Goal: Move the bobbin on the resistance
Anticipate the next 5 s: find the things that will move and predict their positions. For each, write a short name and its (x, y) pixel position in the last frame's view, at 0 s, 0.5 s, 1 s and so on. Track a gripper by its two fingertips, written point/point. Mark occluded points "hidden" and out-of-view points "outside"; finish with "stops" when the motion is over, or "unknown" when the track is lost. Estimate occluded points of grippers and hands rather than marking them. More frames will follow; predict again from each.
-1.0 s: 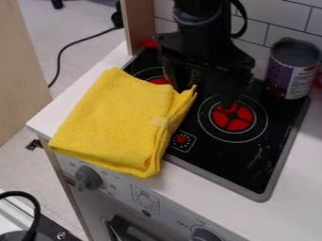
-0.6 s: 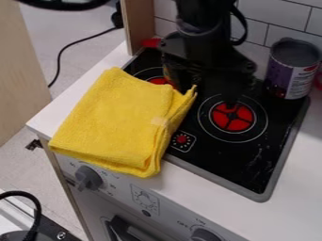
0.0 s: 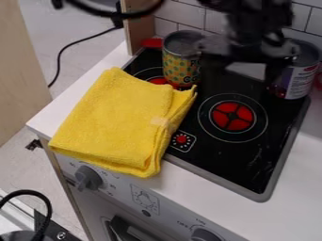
purple and white can: (292, 69) (292, 69) (292, 69) (292, 69) (292, 69) (292, 69) (290, 71) (279, 80) (269, 88) (258, 96) (250, 103)
black robot gripper: (210, 87)/(268, 93) (243, 56)/(296, 59) (266, 52)/(314, 65) (278, 52)/(320, 69) (283, 53)/(320, 73) (281, 58)/(320, 79) (277, 61)/(320, 83) (265, 68)/(311, 86) (253, 75)/(300, 89) (241, 84)/(291, 96) (229, 96)/(282, 107)

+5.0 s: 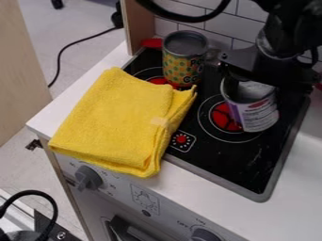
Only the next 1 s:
purple and white can: (250, 103) (256, 99) (256, 99)
black robot gripper: (229, 96)/(282, 107) (250, 71)/(301, 79) (241, 56)/(294, 61)

